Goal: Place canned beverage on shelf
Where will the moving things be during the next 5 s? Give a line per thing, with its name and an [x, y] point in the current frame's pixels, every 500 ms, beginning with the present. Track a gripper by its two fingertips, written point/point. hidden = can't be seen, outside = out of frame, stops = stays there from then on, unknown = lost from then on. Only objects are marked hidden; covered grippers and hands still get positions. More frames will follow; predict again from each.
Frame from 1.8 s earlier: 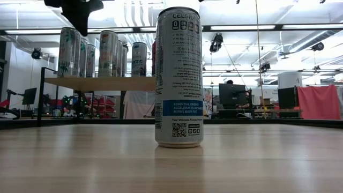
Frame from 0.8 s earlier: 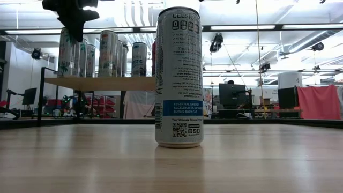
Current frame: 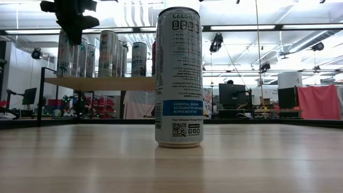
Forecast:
robot's left gripper: [78, 44]/[78, 44] [80, 41]/[80, 41] [78, 24]/[78, 24] [56, 15]/[56, 15] [58, 10]/[58, 10] [61, 25]/[61, 25] [61, 31]/[61, 31] [66, 24]/[66, 24] [65, 24]/[65, 24] [65, 28]/[65, 28] [65, 29]/[65, 29]

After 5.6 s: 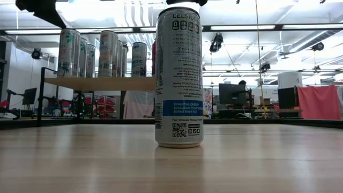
silver and blue Celsius Arctic Vibe can: [179, 78] [179, 78] [179, 78] [179, 78] [179, 78] [179, 78] [179, 78] [182, 78] [187, 76] [189, 72] [189, 71]
robot's left gripper: [65, 29]/[65, 29] [65, 29]/[65, 29] [66, 29]/[66, 29] [70, 26]/[70, 26] outside outside outside [143, 4]/[143, 4] [164, 20]/[164, 20] [163, 24]/[163, 24] [155, 0]/[155, 0]
robot's right gripper: outside/[167, 3] outside/[167, 3] outside/[167, 4] outside/[168, 4] outside outside [213, 11]/[211, 29] [202, 53]/[202, 55] [194, 46]/[194, 46] [212, 50]/[212, 50] [219, 53]/[219, 53]

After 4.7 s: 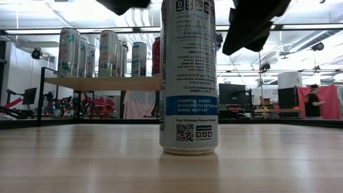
robot's left gripper: [151, 6]/[151, 6] outside [165, 14]/[165, 14] [167, 29]/[167, 29] [154, 42]/[154, 42] [159, 23]/[159, 23] [159, 40]/[159, 40] [142, 2]/[142, 2] outside stops
robot's right gripper: [227, 55]/[227, 55] [210, 46]/[210, 46] [207, 59]/[207, 59] [222, 56]/[222, 56] [219, 51]/[219, 51] [208, 51]/[208, 51] [221, 39]/[221, 39] [229, 9]/[229, 9] outside outside/[193, 1] outside/[192, 33]

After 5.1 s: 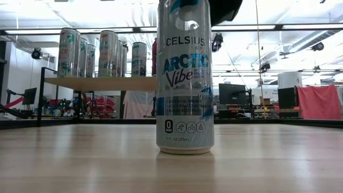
silver and blue Celsius Arctic Vibe can: [185, 70] [184, 75] [161, 41] [124, 5] [125, 14] [132, 20] [136, 20] [137, 14] [138, 13] [135, 11] [130, 14]
robot's left gripper: outside outside outside outside outside outside outside outside outside [128, 9]/[142, 8] [130, 9]/[141, 8]
robot's right gripper: [189, 6]/[191, 39] [183, 30]/[187, 48] [163, 4]/[168, 23] outside outside [132, 3]/[138, 8] outside outside outside/[149, 1] outside outside

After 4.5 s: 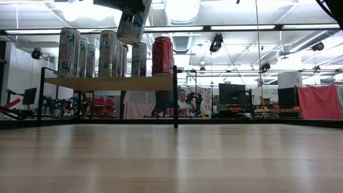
silver and blue Celsius Arctic Vibe can: [135, 11] [130, 14] [125, 16] [123, 21] [126, 31] [130, 40] [130, 46] [130, 48] [135, 50] stops
robot's left gripper: [128, 9]/[142, 8] [130, 9]/[141, 8] [127, 8]/[138, 7] [114, 24]/[125, 22] [123, 31]/[133, 26] [126, 43]/[136, 41] [125, 47]/[136, 46] [124, 49]/[136, 48] [131, 50]/[142, 50] [129, 51]/[141, 51] [127, 51]/[143, 50]

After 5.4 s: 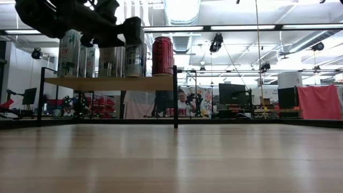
robot's left gripper: [125, 44]/[140, 42] [119, 25]/[134, 21] outside outside outside stops
robot's right gripper: outside outside outside [140, 11]/[142, 13] [135, 27]/[135, 27] [137, 33]/[137, 33] [136, 32]/[136, 32] [131, 29]/[131, 29] [132, 37]/[132, 37] [133, 37]/[133, 37] [133, 31]/[134, 31]

